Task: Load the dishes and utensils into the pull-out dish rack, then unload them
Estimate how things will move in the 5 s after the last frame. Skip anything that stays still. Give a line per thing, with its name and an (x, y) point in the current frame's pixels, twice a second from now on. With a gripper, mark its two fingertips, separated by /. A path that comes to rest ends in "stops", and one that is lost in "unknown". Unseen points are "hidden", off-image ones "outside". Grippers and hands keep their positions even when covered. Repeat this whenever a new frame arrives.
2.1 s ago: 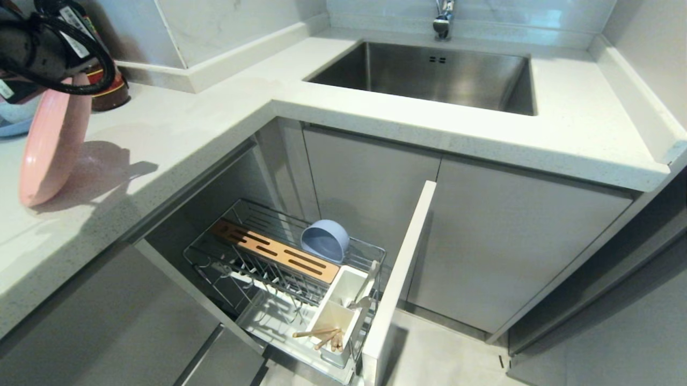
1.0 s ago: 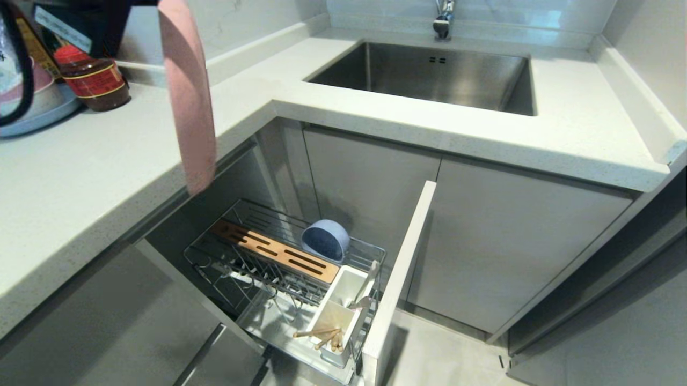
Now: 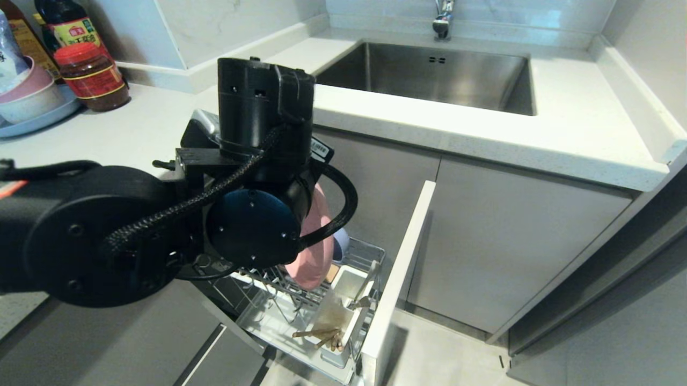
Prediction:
pink plate: (305, 233) (295, 240) (291, 247) (288, 256) (288, 259) (288, 259) (288, 259) (285, 264) (282, 268) stops
robot's left gripper: (301, 164)/(302, 163) (281, 177)/(281, 176) (275, 187)/(276, 186) (277, 203)/(277, 202) (276, 208)/(277, 207) (274, 204)/(275, 203) (275, 211)/(275, 210) (273, 221)/(274, 219) (274, 234)/(274, 233) (278, 243)/(279, 242) (276, 250)/(281, 244)

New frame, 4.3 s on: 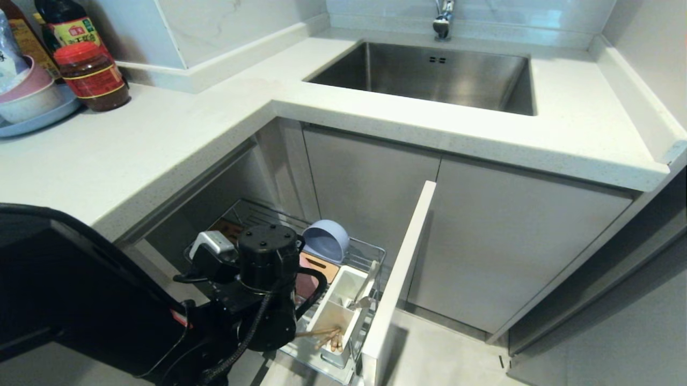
robot's left gripper: (276, 239)/(277, 238) (278, 246)/(279, 245) (269, 257)/(284, 236) (252, 266)/(283, 230) (222, 247)/(249, 219) (156, 174)/(157, 173) (32, 118)/(33, 117) outside outside outside outside

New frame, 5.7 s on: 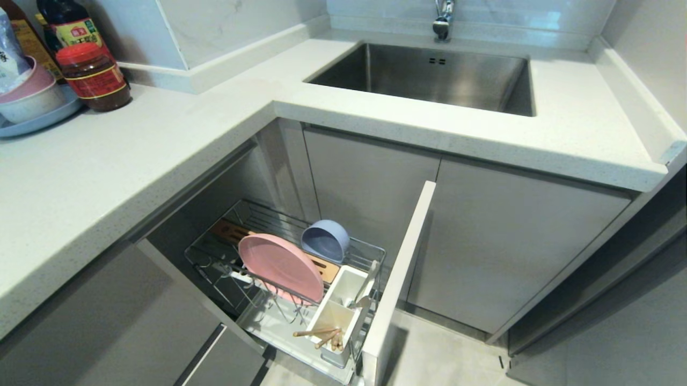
robot's left gripper: outside outside outside outside (68, 32)/(70, 31) (212, 187)/(213, 187) (245, 238)/(278, 221) (268, 259)/(311, 235) (270, 263)/(315, 240) (283, 259)/(309, 247) (297, 256)/(304, 252)

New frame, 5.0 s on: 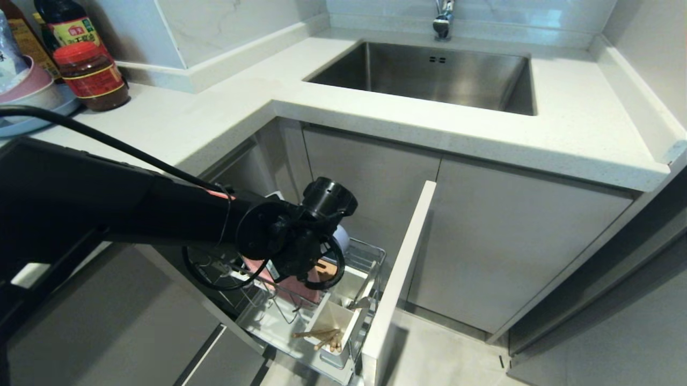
pink plate: (281, 269) (273, 248) (247, 208) (125, 112) hidden hidden hidden hidden (2, 123) (13, 154) (24, 175)
robot's left gripper: (297, 256)/(304, 252) (292, 237)/(299, 234) (282, 199)/(291, 194) (148, 84)/(158, 76) outside outside outside outside outside (15, 175)/(26, 181) (9, 168)/(58, 195)

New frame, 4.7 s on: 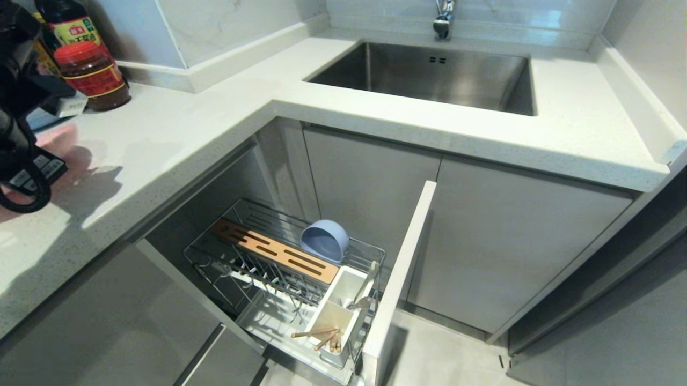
robot's left gripper: (15, 175)/(35, 186) (15, 166)/(73, 195) (52, 190)/(119, 197) (84, 130)/(101, 107) (176, 103)/(177, 102) (255, 164)/(255, 163) (296, 205)/(296, 205) (305, 238)/(325, 223) (313, 241)/(343, 217) (319, 243)/(352, 218) (319, 245)/(353, 220)

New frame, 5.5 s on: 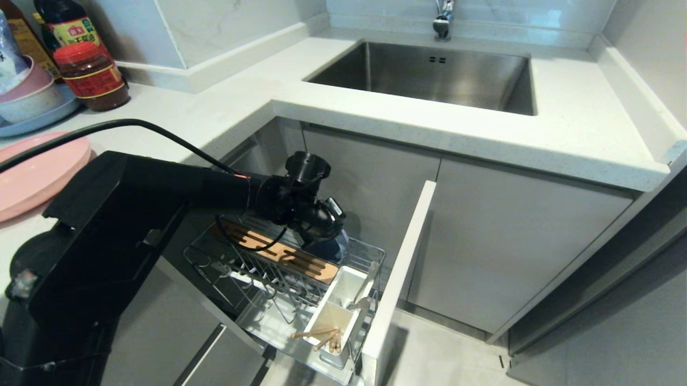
blue bowl: (324, 241) (314, 239) (310, 235) (295, 199) (179, 114) (75, 51) hidden hidden hidden hidden hidden
robot's left gripper: (330, 235)/(341, 227) (336, 234)/(341, 230) (339, 223)/(340, 222) (332, 194)/(334, 192) (257, 90)/(258, 88) outside outside outside outside outside outside

